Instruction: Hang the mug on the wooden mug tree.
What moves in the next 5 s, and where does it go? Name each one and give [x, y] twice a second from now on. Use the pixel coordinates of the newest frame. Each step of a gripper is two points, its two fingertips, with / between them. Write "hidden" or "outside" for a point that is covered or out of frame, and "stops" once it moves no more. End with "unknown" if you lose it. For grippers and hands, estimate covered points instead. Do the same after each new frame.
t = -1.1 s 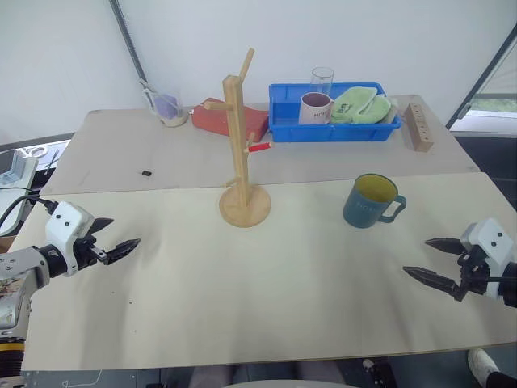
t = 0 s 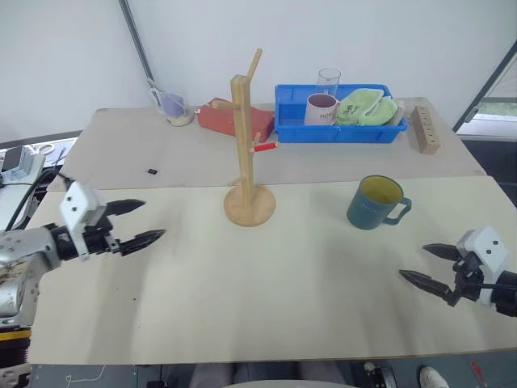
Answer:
teal mug with yellow interior: [376, 203] [374, 202] [372, 202] [369, 199] [370, 202] [366, 204] [363, 203] [358, 203] [351, 201] [347, 200] [345, 195]
left gripper: [146, 202]/[166, 230] [234, 205]/[242, 245] [295, 209]/[293, 256] [294, 209]/[293, 255] [292, 206]/[293, 252] [288, 203]/[290, 248] [287, 200]/[288, 244] [286, 200]/[287, 244] [285, 201]/[285, 244] [283, 200]/[283, 244] [277, 195]/[278, 238]
right gripper: [422, 247]/[398, 271] [422, 232]/[391, 241] [420, 217]/[385, 217] [408, 212]/[379, 213] [400, 214]/[388, 215] [411, 217]/[390, 220] [413, 211]/[379, 218] [404, 204]/[372, 211] [400, 198]/[368, 206] [390, 192]/[363, 200] [379, 188]/[361, 195]

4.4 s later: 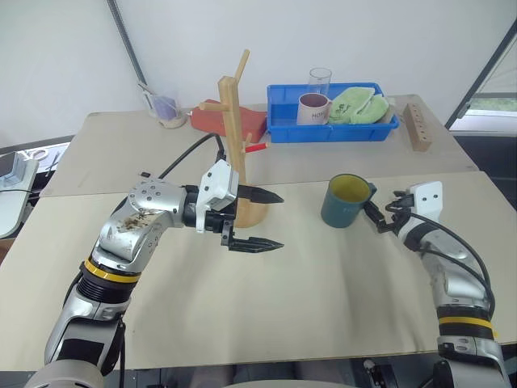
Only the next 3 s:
teal mug with yellow interior: [347, 200] [345, 196] [343, 191] [327, 192] [296, 174] [275, 171] [268, 172]
left gripper: [284, 201]/[284, 245] [278, 196]/[279, 239] [271, 191]/[274, 233] [249, 183]/[256, 224] [208, 167]/[223, 203] [213, 165]/[229, 201] [215, 168]/[232, 205]
right gripper: [393, 192]/[364, 201] [381, 189]/[361, 196] [370, 185]/[359, 190] [351, 173]/[348, 177] [306, 137]/[305, 140] [276, 130]/[275, 135] [271, 128]/[268, 139]

